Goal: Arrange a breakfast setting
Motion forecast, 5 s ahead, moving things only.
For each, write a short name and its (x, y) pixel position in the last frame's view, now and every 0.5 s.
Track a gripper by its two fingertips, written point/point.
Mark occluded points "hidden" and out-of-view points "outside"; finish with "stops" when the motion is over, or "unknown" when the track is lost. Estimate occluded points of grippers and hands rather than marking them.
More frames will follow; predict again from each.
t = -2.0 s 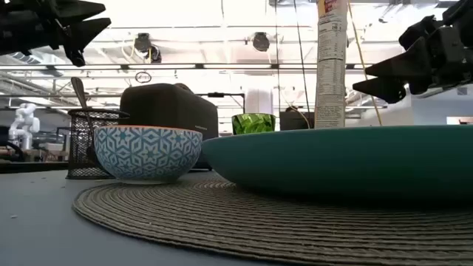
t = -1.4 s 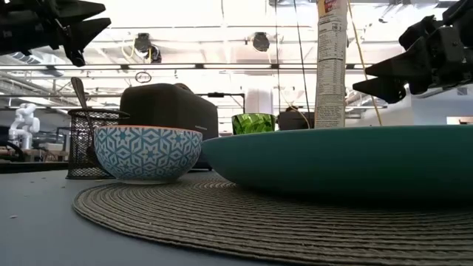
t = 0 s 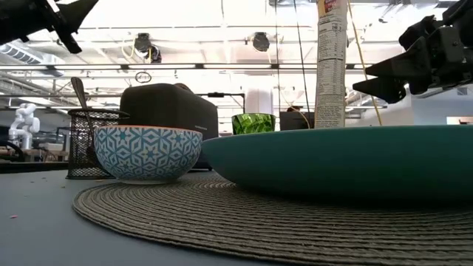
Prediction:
purple cereal box: (330, 78) (330, 78) (330, 78) (330, 78) (330, 78) (329, 78) (321, 80) (308, 85) (296, 91) (291, 91) (286, 91)
robot's left gripper: outside (116, 19)/outside outside outside outside outside (317, 11)/(331, 9) (288, 20)/(295, 21) (277, 37)/(281, 38) (275, 43)/(277, 44) (276, 44)/(276, 44)

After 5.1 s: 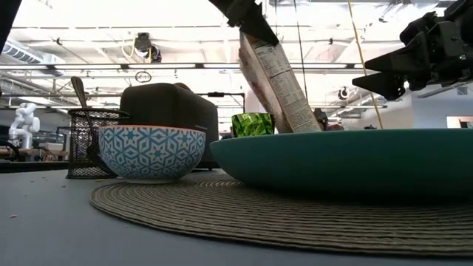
purple cereal box: (285, 91) (292, 85) (299, 79) (302, 56) (301, 29) (294, 26) (296, 24) (311, 18) (325, 14) (340, 10) (357, 7)
robot's left gripper: (276, 43)/(277, 43) (283, 35)/(283, 35) (286, 31)/(286, 31) outside outside outside outside outside outside outside outside
robot's right gripper: (371, 75)/(357, 90) (370, 75)/(357, 90) (368, 60)/(355, 78) (373, 1)/(358, 27) outside/(364, 7) outside/(364, 7) (364, 7)/(367, 33) (361, 25)/(364, 57) (365, 23)/(360, 60) outside/(357, 44) outside/(359, 36)

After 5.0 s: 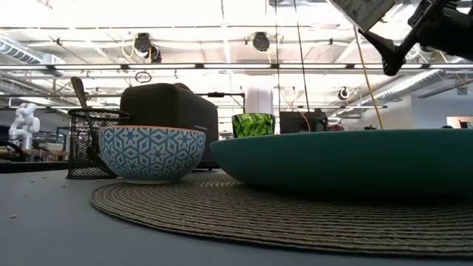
purple cereal box: (357, 7) (362, 5) (361, 6) (358, 7) (356, 7) (353, 7) (351, 7) (351, 7) (347, 8) (337, 8) (308, 6)
robot's left gripper: outside outside outside outside outside outside outside outside outside outside (153, 18)/(153, 2)
robot's right gripper: outside/(359, 36) outside/(356, 30) outside/(351, 22) outside/(342, 21) outside/(347, 13) outside/(348, 11) outside/(348, 10) outside/(348, 10) outside/(348, 12) outside/(344, 13) outside/(330, 10)

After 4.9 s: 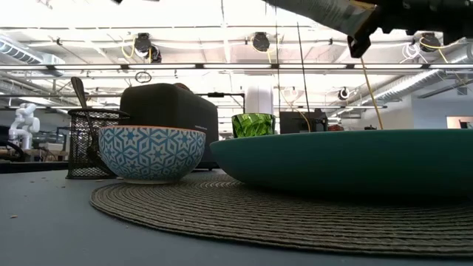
purple cereal box: (314, 6) (282, 6) (277, 16) (279, 16) (281, 20) (281, 19) (278, 17) (273, 16) (262, 25) (251, 33) (243, 38)
robot's left gripper: (160, 4)/outside (147, 49)/(147, 34) (162, 29)/(162, 11) (177, 12)/outside (177, 5)/outside outside outside (189, 3)/(189, 3) (172, 39)/(172, 38) (158, 44)/(158, 44) (154, 45)/(154, 45)
robot's right gripper: outside/(330, 9) outside/(336, 18) (355, 21)/(342, 38) (355, 24)/(342, 40) (356, 34)/(344, 50) (356, 34)/(344, 49) (354, 32)/(343, 47) (350, 24)/(339, 40) (342, 42)/(332, 56) (334, 37)/(324, 51) (329, 27)/(320, 41)

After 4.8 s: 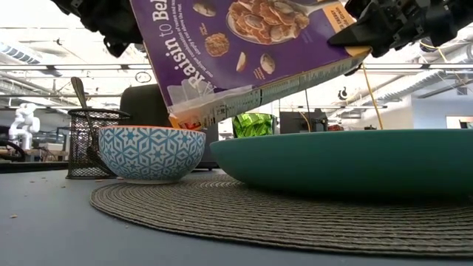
purple cereal box: (244, 38) (241, 37) (238, 35) (234, 35) (231, 27) (240, 28) (248, 29) (254, 27) (256, 20) (258, 13) (267, 8)
robot's left gripper: (155, 45)/(155, 45) (153, 45)/(153, 45) (153, 46)/(153, 45) (153, 47)/(152, 46) (154, 44)/(154, 44) (158, 41)/(157, 41) (169, 34)/(169, 34) (176, 18)/(176, 18) outside outside outside
robot's right gripper: (332, 33)/(322, 48) (328, 25)/(318, 39) (326, 20)/(317, 35) (323, 20)/(314, 35) outside/(310, 6) (322, 10)/(312, 25) (329, 19)/(320, 34) (336, 35)/(327, 50) (339, 41)/(329, 56) (330, 20)/(321, 36) outside/(313, 12)

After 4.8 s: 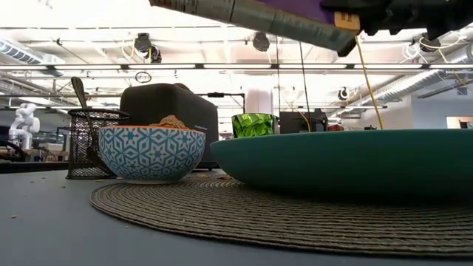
purple cereal box: (259, 9) (280, 7) (302, 5) hidden hidden hidden hidden hidden hidden hidden hidden
robot's right gripper: (326, 2)/(317, 18) outside/(307, 9) outside outside outside outside outside outside outside outside outside

